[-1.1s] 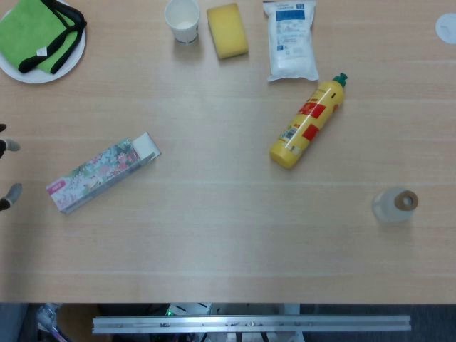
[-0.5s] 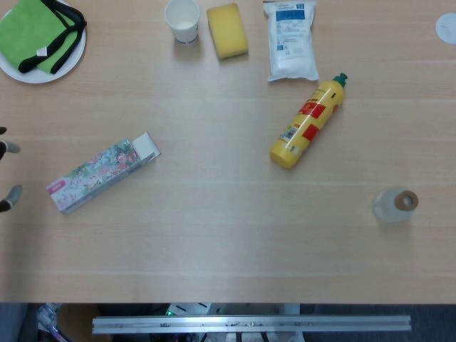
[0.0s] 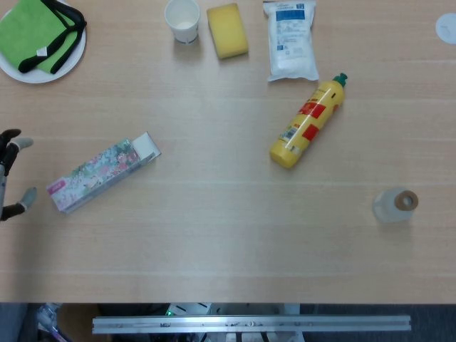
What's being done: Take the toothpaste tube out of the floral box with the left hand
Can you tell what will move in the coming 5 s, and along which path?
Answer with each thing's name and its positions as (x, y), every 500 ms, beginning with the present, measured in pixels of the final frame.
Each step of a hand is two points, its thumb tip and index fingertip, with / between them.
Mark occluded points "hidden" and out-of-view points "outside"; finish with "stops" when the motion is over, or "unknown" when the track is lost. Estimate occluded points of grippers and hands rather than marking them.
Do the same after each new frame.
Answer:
floral toothpaste box: (101, 174) (101, 174) (101, 174) (101, 174) (101, 174) (101, 174) (101, 173) (102, 171) (103, 165) (95, 152) (83, 141)
left robot hand: (34, 190)/(31, 142) (61, 200)/(58, 143) (81, 208)/(82, 144) (89, 203)/(88, 139) (92, 202)/(89, 140) (93, 201)/(91, 142) (94, 199)/(90, 150) (96, 196)/(90, 155) (96, 191)/(92, 150) (84, 179)/(90, 140) (75, 164)/(91, 129)

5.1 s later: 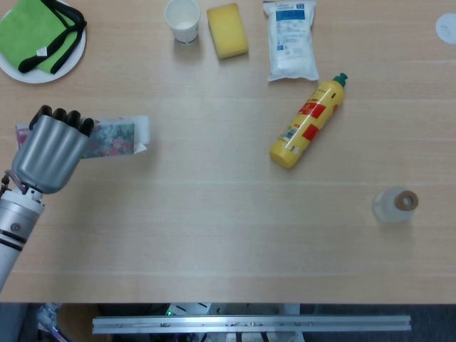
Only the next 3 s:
floral toothpaste box: (81, 139) (77, 123) (77, 117) (77, 123) (109, 152) (123, 173) (123, 173)
floral toothpaste tube: hidden hidden (180, 125) (204, 127) stops
left robot hand: (73, 161)/(91, 127) (78, 146)/(98, 114) (80, 141)/(100, 110) (71, 148)/(94, 108) (68, 172)/(85, 115) (79, 167)/(88, 106) (65, 176)/(62, 119)

